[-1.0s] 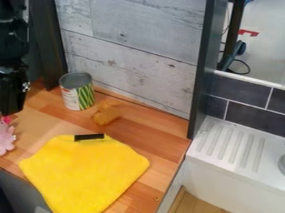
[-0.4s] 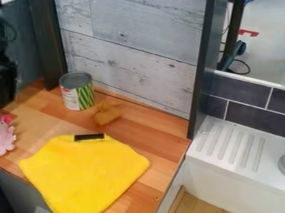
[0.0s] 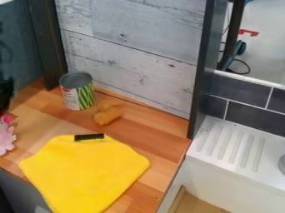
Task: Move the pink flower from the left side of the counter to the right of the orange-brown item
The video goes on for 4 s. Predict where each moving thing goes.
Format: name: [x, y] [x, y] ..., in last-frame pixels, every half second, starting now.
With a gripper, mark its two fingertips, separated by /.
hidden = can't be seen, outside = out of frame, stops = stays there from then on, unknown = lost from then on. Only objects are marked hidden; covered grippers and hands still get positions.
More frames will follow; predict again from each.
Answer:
pink plush toy: [4, 136] [2, 133] [1, 130] [6, 127] [30, 104] [107, 88] [155, 100] [161, 116] [152, 126]
black robot gripper: [0, 116]/[0, 120] [0, 122]/[0, 126] [0, 128]/[0, 133] [0, 130]/[10, 134] [18, 108]/[31, 111] [94, 88]/[106, 93] [144, 97]/[154, 103] [149, 115]/[159, 121] [140, 127]/[151, 133]

